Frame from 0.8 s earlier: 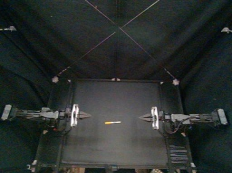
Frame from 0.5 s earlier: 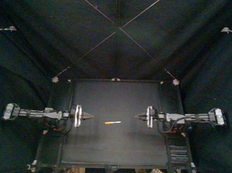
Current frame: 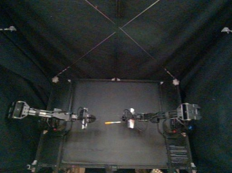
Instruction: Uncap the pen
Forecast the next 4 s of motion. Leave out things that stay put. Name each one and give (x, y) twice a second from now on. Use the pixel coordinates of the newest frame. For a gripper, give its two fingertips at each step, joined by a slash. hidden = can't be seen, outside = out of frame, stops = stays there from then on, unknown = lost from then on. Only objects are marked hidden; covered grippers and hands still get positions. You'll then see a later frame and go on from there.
white marker pen body: (113, 122) (113, 122) (113, 121) (113, 120) (113, 120) (113, 120) (118, 119) (122, 118) (124, 117)
orange pen cap: (108, 123) (108, 123) (108, 121) (107, 120) (107, 119) (107, 119) (104, 119) (102, 119) (102, 118)
robot's left gripper: (97, 118)/(97, 122) (98, 116)/(97, 125) (100, 117)/(99, 125) (106, 115)/(105, 124) (107, 116)/(106, 124) (107, 117)/(107, 122) (104, 118)/(104, 122) (102, 117)/(101, 121) (102, 117)/(101, 121)
robot's right gripper: (125, 122)/(125, 120) (122, 126)/(122, 118) (122, 126)/(122, 122) (120, 124)/(120, 121) (121, 124)/(121, 120) (121, 124)/(121, 120) (125, 124)/(126, 120) (131, 122)/(132, 119) (132, 122)/(132, 119)

